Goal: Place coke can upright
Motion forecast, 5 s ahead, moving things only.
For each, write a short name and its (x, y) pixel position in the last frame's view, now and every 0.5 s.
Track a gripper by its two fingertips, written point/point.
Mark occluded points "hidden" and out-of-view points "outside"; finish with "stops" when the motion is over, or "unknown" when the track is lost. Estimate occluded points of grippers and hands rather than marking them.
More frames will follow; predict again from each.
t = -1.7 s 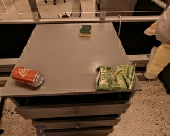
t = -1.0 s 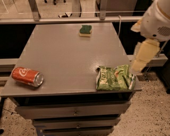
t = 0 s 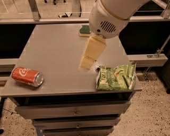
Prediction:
red coke can: (27, 77) (27, 77) (27, 77) (27, 77) (27, 77) (27, 77) (27, 77) (27, 77) (28, 75) (29, 72) (29, 65)
robot gripper: (83, 70)/(92, 28) (58, 77)/(69, 36) (33, 85)/(46, 43) (17, 92)/(31, 53) (11, 94)/(27, 56) (10, 94)/(27, 56) (11, 95)/(30, 57) (14, 93)/(32, 59) (21, 87)/(32, 63) (25, 80)/(31, 64) (23, 73)/(30, 58)

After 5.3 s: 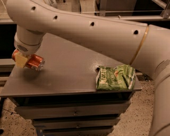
red coke can: (28, 60) (29, 48) (31, 38) (33, 38) (31, 39) (29, 41) (25, 45) (24, 50) (24, 53) (25, 55) (26, 56)
robot gripper: (23, 66)/(29, 53) (21, 53)/(27, 40) (22, 42)/(28, 30) (24, 43)/(31, 29) (22, 44)/(29, 29) (20, 45)/(28, 31) (16, 49)/(25, 34) (14, 53)/(24, 39) (14, 57)/(25, 42) (15, 58)/(26, 45) (17, 59)/(27, 46)

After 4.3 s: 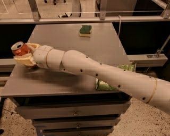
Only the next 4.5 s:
red coke can: (25, 55) (26, 56) (27, 56) (28, 57) (29, 57) (30, 57) stops
robot gripper: (15, 58)/(25, 45) (16, 59)/(27, 45) (17, 59)/(28, 46) (19, 60)/(29, 47) (22, 66)/(39, 45) (31, 70)/(53, 42) (46, 65)/(67, 38) (57, 62)/(76, 36) (56, 62)/(73, 33) (56, 63)/(70, 31)

